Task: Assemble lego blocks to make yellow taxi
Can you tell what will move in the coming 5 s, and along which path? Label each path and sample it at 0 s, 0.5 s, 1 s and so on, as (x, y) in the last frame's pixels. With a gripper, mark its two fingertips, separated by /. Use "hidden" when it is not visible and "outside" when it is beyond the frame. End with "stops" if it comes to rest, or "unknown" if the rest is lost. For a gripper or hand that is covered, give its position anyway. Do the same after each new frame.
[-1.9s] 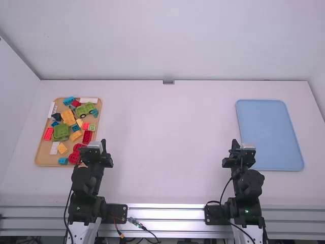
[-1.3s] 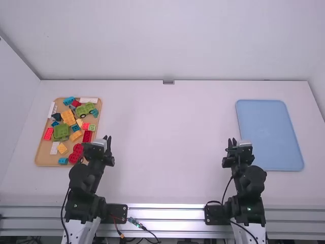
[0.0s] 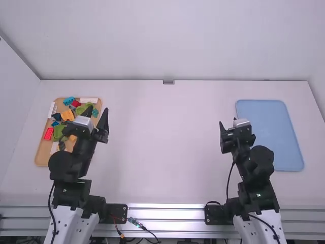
robot's left gripper: (93, 105)/(106, 108) (97, 97)/(115, 98) (101, 104)/(122, 101) (101, 111)/(119, 103) (99, 115)/(118, 106) (75, 113)/(93, 102) (57, 113)/(75, 103) (60, 119)/(76, 112) (62, 123)/(77, 115) (66, 123)/(76, 118) (64, 127)/(76, 121)
robot's right gripper: (220, 122)/(233, 118) (219, 100)/(242, 94) (212, 87)/(239, 81) (205, 97)/(228, 91) (201, 100)/(223, 94) (198, 101)/(218, 95) (196, 103)/(215, 98) (191, 104)/(210, 97) stops

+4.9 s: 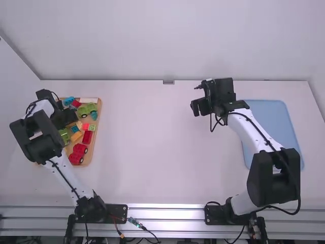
yellow wheeled lego base: (69, 119) (68, 119) (68, 119) (68, 118) (81, 121) (114, 129) (146, 136) (162, 144) (164, 150) stops
robot's left gripper: (64, 127)/(77, 120) (64, 126)/(76, 120) (62, 124)/(75, 118) (64, 124)/(78, 119) (65, 123)/(76, 119) (69, 110)/(80, 106) (131, 126)/(139, 133) (160, 142)/(161, 153) (159, 147)/(158, 158) (155, 145)/(155, 164) (132, 109)/(139, 129)
robot's right gripper: (191, 105)/(210, 99) (191, 105)/(210, 99) (191, 105)/(210, 99) (191, 105)/(210, 99) (191, 105)/(210, 99) (193, 105)/(212, 99) (195, 104)/(214, 99) (205, 106)/(224, 101) (204, 107)/(222, 102) (204, 107)/(221, 102) (200, 108)/(218, 102)

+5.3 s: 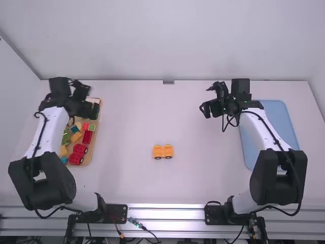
small yellow lego brick: (62, 150) (62, 150) (62, 151) (63, 151) hidden hidden hidden hidden (161, 114) stops
robot's left gripper: (77, 105)/(98, 110) (56, 151)/(73, 137) (55, 160)/(72, 147) (55, 156)/(68, 147) (61, 156)/(67, 152) (63, 156)/(68, 152) (76, 124)/(82, 121) (144, 107)/(148, 111) (164, 113)/(164, 118) (167, 116)/(168, 121) (167, 116)/(168, 120)
robot's right gripper: (200, 107)/(218, 101) (200, 106)/(217, 100) (197, 107)/(214, 99) (196, 105)/(213, 98) (196, 105)/(213, 97) (195, 105)/(212, 97) (188, 103)/(205, 95) (178, 113)/(181, 100) (173, 120)/(170, 105) (166, 121)/(164, 105) (163, 117)/(162, 110)

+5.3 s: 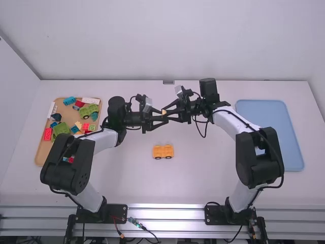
small yellow lego brick: (165, 115) (165, 116) (173, 117) (170, 127) (155, 142) (150, 145) (145, 149) stops
robot's left gripper: (167, 115)/(168, 120) (167, 110)/(169, 124) (153, 120)/(160, 128) (117, 109)/(130, 122) (89, 104)/(103, 116) (75, 106)/(90, 117) (77, 104)/(91, 116) (82, 102)/(94, 115) (98, 101)/(108, 116) (141, 127)/(139, 148) (146, 133)/(146, 154)
robot's right gripper: (163, 116)/(162, 111) (163, 115)/(162, 111) (169, 116)/(171, 113) (172, 130)/(173, 125) (149, 142)/(149, 137) (137, 154)/(136, 149) (138, 154)/(138, 146) (135, 150)/(134, 132) (152, 105)/(159, 84) (179, 148)/(182, 127) (176, 159)/(179, 137)

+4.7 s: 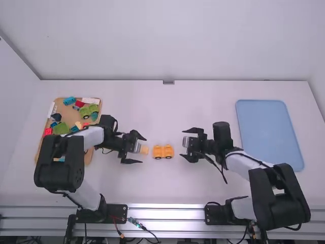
robot's left gripper: (146, 140)/(142, 161) (146, 135)/(147, 155) (147, 140)/(147, 158) (147, 142)/(147, 157) (147, 144)/(147, 156) (147, 147)/(146, 156) (146, 148)/(146, 153) stops
robot's right gripper: (180, 153)/(182, 132) (173, 158)/(174, 137) (168, 160)/(168, 140) (167, 164)/(168, 143) (166, 163)/(168, 144) (165, 163)/(165, 144) (163, 160)/(162, 141) (160, 163)/(158, 144) (161, 155)/(160, 143) (162, 154)/(162, 143) (166, 153)/(169, 142)

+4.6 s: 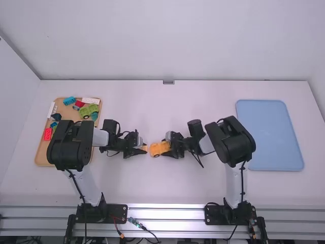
yellow wheeled lego base: (160, 148) (169, 148) (173, 147) (173, 147) (171, 147) stops
small yellow lego brick: (143, 148) (143, 148) (143, 148) (143, 148) (146, 146) (149, 144) (151, 142) (158, 145) (161, 146) (165, 147) (166, 147)
robot's left gripper: (146, 146)/(147, 151) (146, 146)/(147, 151) (146, 146)/(147, 151) (147, 146)/(147, 151) (147, 146)/(147, 151) (148, 142)/(149, 147) (155, 140)/(155, 145) (161, 143)/(161, 148) (163, 140)/(163, 145) (169, 146)/(169, 151) (168, 145)/(168, 150)
robot's right gripper: (162, 153)/(163, 142) (169, 153)/(172, 142) (170, 156)/(175, 141) (171, 156)/(174, 140) (170, 153)/(171, 141) (169, 154)/(170, 143) (166, 153)/(167, 142) stops

